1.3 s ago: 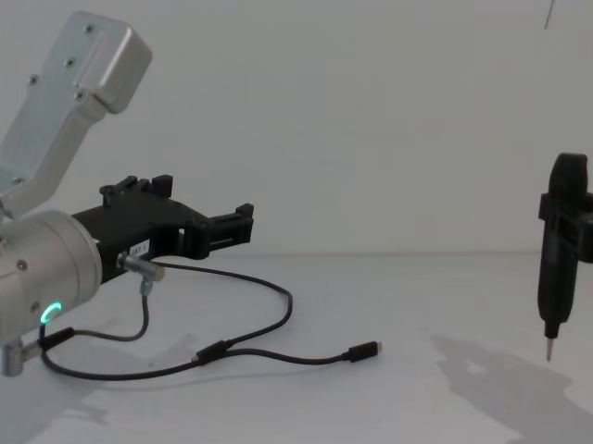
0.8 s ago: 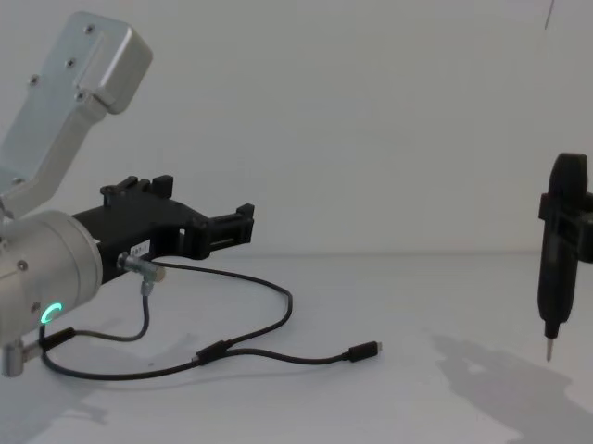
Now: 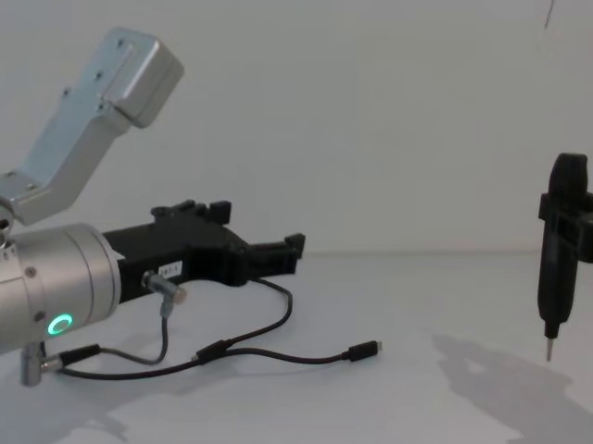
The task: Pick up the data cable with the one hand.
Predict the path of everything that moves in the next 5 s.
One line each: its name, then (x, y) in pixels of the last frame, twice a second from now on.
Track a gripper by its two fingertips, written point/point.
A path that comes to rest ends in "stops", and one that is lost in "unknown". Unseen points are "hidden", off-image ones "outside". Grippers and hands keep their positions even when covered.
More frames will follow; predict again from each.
black data cable: (196, 324) (196, 324) (196, 324) (196, 324) (196, 324) (196, 324) (196, 324) (202, 327) (211, 324) (223, 322) (234, 321)
black test pen: (561, 246) (561, 246) (561, 246) (561, 246) (561, 246) (561, 246) (561, 246) (561, 246) (561, 246) (554, 225) (545, 198)
left gripper: (297, 244)/(223, 211) (324, 315)/(260, 275) (302, 336)/(247, 297) (282, 352)/(235, 315) (272, 361)/(230, 323) (275, 394)/(237, 355) (276, 381)/(245, 352) (278, 373)/(265, 359) (297, 349)/(291, 341) (316, 331)/(310, 325) (333, 317)/(328, 310)
right gripper: (547, 208)/(562, 203) (547, 208)/(562, 203) (547, 208)/(562, 203) (547, 208)/(562, 203) (547, 208)/(562, 203) (547, 208)/(562, 203) (547, 208)/(562, 203) (547, 208)/(562, 203) (547, 208)/(562, 203) (542, 186)/(558, 181) (536, 157)/(553, 154)

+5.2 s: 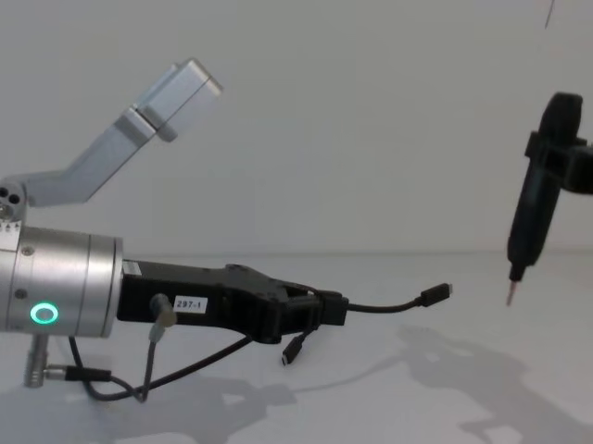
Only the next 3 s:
black test pen: (542, 188) (514, 157) (498, 148) (503, 156) (500, 169) (496, 181) (493, 181)
right gripper: (534, 146)/(550, 143) (512, 113)/(528, 113) (499, 102)/(514, 104) (503, 112)/(517, 114) (500, 125)/(515, 126) (495, 138)/(510, 139) (490, 139)/(505, 139)

